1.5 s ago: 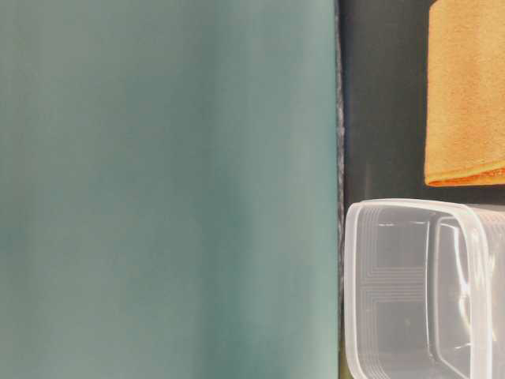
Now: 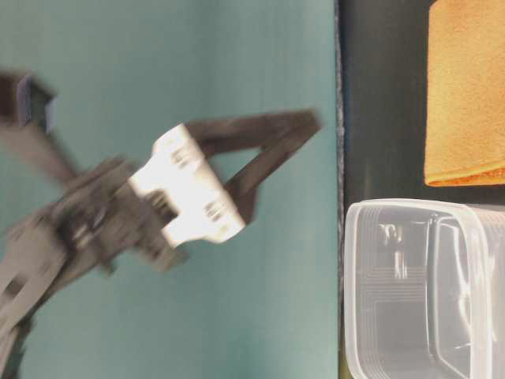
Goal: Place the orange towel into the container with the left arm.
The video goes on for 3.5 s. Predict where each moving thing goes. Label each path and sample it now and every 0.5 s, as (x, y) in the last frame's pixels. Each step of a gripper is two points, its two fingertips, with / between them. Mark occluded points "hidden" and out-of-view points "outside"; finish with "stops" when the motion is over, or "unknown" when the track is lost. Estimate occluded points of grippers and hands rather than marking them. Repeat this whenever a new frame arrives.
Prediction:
orange towel: (467, 92) (467, 92) (470, 90) (401, 105) (238, 166) (282, 277) (321, 283) (428, 284)
black robot gripper: (314, 114)/(320, 126) outside outside outside (215, 166)/(218, 175) (258, 286)/(263, 300) (268, 294)/(274, 310) (213, 294)/(221, 320)

